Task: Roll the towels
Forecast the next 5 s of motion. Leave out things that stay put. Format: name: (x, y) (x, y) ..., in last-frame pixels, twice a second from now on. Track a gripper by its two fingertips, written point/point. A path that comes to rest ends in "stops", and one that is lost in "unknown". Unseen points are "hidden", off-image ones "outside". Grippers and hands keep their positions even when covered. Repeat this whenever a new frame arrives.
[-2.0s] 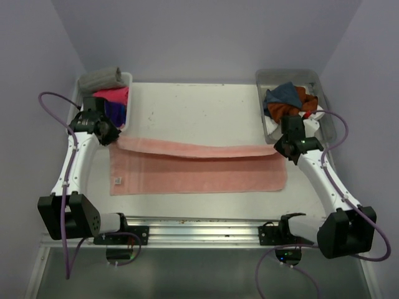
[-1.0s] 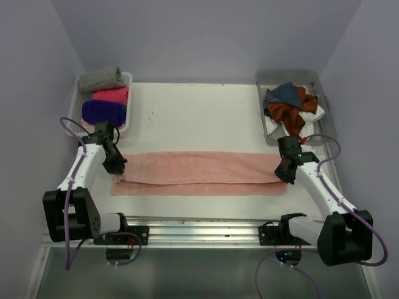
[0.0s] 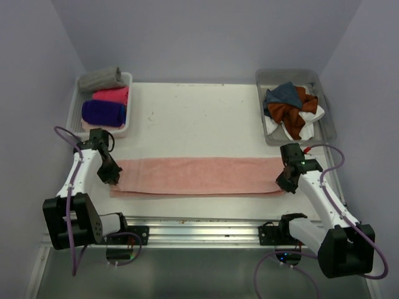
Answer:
pink towel: (197, 178) (198, 178) (200, 178) (199, 178) (190, 179) (184, 179) (191, 178) (203, 178) (232, 172) (233, 170) (225, 169)
robot's left gripper: (116, 183)/(116, 183) (113, 186)/(119, 182) (133, 164)/(136, 163) (139, 172)/(143, 170) (127, 172)/(129, 170) (122, 171)/(125, 168) (122, 171)/(125, 168) (138, 175)/(142, 173) (178, 170)/(181, 169) (177, 162)/(181, 161) (168, 162)/(172, 162)
robot's right gripper: (283, 188)/(283, 188) (281, 189)/(285, 192) (284, 176)/(286, 177) (278, 177)/(281, 179) (264, 176)/(267, 177) (266, 177)/(274, 180) (267, 181)/(269, 182) (285, 170)/(285, 170) (310, 149)/(310, 149) (292, 138)/(293, 138) (268, 138)/(268, 138)

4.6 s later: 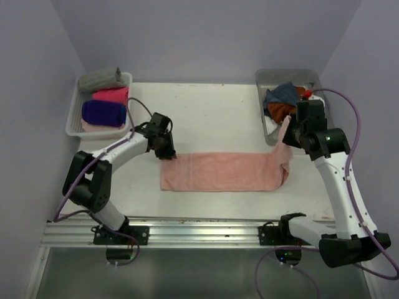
pink towel: (231, 169) (223, 169) (215, 169) (209, 169) (203, 170) (201, 171) (201, 170) (201, 170) (200, 169) (198, 164) (198, 158)
robot's left gripper: (172, 158)/(176, 157) (168, 162)/(171, 161) (149, 158)/(153, 158) (153, 173)/(155, 172) (155, 171)/(157, 171) (155, 171)/(157, 170) (152, 171)/(154, 171) (156, 158)/(159, 157) (167, 172)/(170, 172) (176, 146)/(178, 145) (185, 121)/(197, 122)
robot's right gripper: (288, 137)/(288, 138) (258, 140)/(258, 140) (224, 146)/(225, 146) (205, 144)/(205, 144) (185, 149)/(185, 148) (174, 158)/(174, 158) (161, 163)/(173, 160) (228, 142)/(228, 142) (238, 162)/(238, 162) (230, 187)/(230, 187) (224, 178)/(225, 177)

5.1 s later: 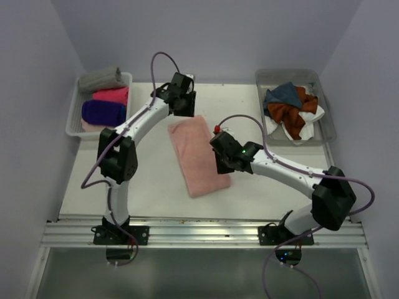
pink towel: (199, 156) (199, 156) (199, 157) (198, 159) (198, 159) (198, 159) (198, 158) (198, 153) (196, 148) (196, 145) (196, 143)
robot's left gripper: (187, 115)/(194, 116) (179, 165)/(190, 165) (183, 186)/(193, 187) (179, 199)/(188, 199) (185, 198)/(188, 198) (181, 198)/(192, 197) (186, 201)/(186, 201) (186, 185)/(186, 185) (180, 168)/(180, 168) (179, 160)/(179, 160) (177, 145)/(180, 144)
robot's right gripper: (220, 169)/(220, 169) (225, 177)/(228, 176) (222, 189)/(223, 188) (219, 189)/(230, 187) (221, 193)/(228, 191) (222, 190)/(222, 190) (223, 190)/(223, 190) (221, 177)/(221, 177) (217, 163)/(217, 163) (213, 152)/(214, 152) (213, 151)/(213, 151)

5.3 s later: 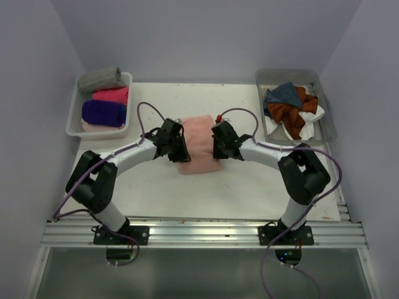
pink towel: (198, 145) (211, 152) (219, 157) (220, 156) (214, 158) (208, 166) (208, 169) (209, 168) (209, 163) (208, 162) (213, 164)
robot's left gripper: (187, 160)/(190, 159) (194, 155)/(196, 154) (198, 154)/(200, 154) (198, 154)/(200, 153) (173, 147)/(189, 142) (171, 165)/(186, 160) (184, 166)/(190, 163) (185, 165)/(185, 165) (183, 164)/(183, 164) (171, 154)/(184, 148) (188, 154)/(192, 152)
robot's right gripper: (216, 156)/(216, 156) (213, 175)/(218, 175) (198, 173)/(209, 164) (201, 178)/(208, 170) (201, 173)/(201, 173) (193, 177)/(193, 177) (193, 180)/(194, 180) (184, 182)/(198, 169) (194, 183)/(195, 182) (197, 175)/(198, 174) (200, 172)/(200, 172)

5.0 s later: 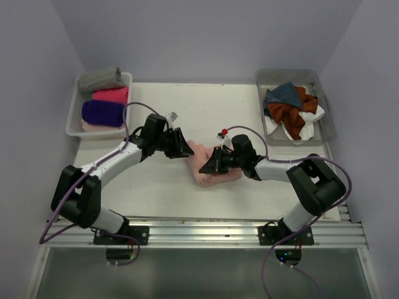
robot's left gripper: (189, 155)/(194, 153) (201, 153)/(205, 152) (210, 156)/(213, 155) (211, 156)/(215, 155) (211, 156)/(215, 155) (211, 156)/(216, 155) (187, 144)/(201, 138) (189, 163)/(202, 154) (197, 162)/(210, 153) (202, 158)/(207, 154) (199, 159)/(205, 155)
robot's right gripper: (200, 172)/(201, 172) (205, 174)/(205, 175) (207, 176)/(208, 177) (213, 171)/(226, 169) (195, 185)/(206, 172) (208, 179)/(210, 177) (212, 174)/(214, 173) (209, 175)/(210, 174) (208, 176)/(209, 175) (203, 177)/(218, 167) (204, 179)/(213, 165)

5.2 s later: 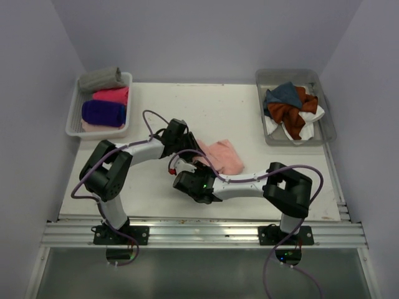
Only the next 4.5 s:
pink towel: (217, 162) (200, 162) (192, 161) (192, 160) (194, 161) (193, 161) (193, 159) stops
robot's left gripper: (199, 159)/(205, 155) (178, 158)/(192, 147) (169, 155)/(184, 144) (172, 162)/(187, 152) (183, 160)/(191, 155) (182, 160)/(190, 155) (181, 161)/(189, 155) (178, 163)/(192, 153) (179, 160)/(194, 150) (182, 160)/(196, 151)
robot's right gripper: (205, 177)/(211, 167) (201, 168)/(202, 167) (189, 167)/(191, 166) (193, 165)/(194, 165) (194, 165)/(203, 166) (187, 172)/(202, 158) (187, 181)/(198, 163) (193, 173)/(196, 170) (195, 168)/(199, 166) (193, 169)/(197, 168)

